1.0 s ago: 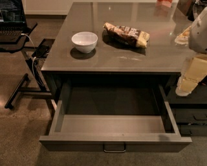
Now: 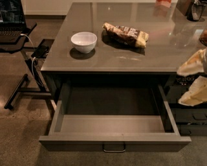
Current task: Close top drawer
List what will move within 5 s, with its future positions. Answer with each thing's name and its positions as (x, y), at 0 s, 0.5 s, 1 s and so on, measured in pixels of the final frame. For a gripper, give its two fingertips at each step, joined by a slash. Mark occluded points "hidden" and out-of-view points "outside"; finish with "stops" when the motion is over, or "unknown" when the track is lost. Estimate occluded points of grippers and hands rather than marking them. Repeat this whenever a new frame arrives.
robot gripper with yellow fingers: (179, 72)/(180, 101) (182, 98)/(183, 105) (181, 98)/(181, 102) (177, 106)/(177, 110) (162, 129)/(163, 134) (152, 146)/(152, 151) (149, 147)/(150, 151) (148, 148)/(148, 152) (147, 150)/(147, 154) (146, 149)/(146, 153) (145, 148)/(145, 152)

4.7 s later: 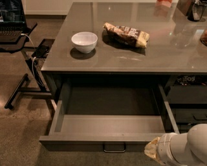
gray drawer with metal handle: (114, 117) (114, 117) (114, 117) (114, 116) (114, 109) (113, 101) (112, 97) (112, 93) (112, 91) (111, 89) (111, 84)
robot gripper with yellow fingers: (145, 148)/(146, 152) (145, 148)/(145, 152) (144, 148)/(144, 152) (145, 146)/(143, 155) (143, 133)/(138, 150) (139, 120)/(134, 137) (132, 115)/(131, 117) (132, 111)/(131, 114) (132, 111)/(131, 114) (133, 107)/(130, 119) (137, 95)/(129, 132)

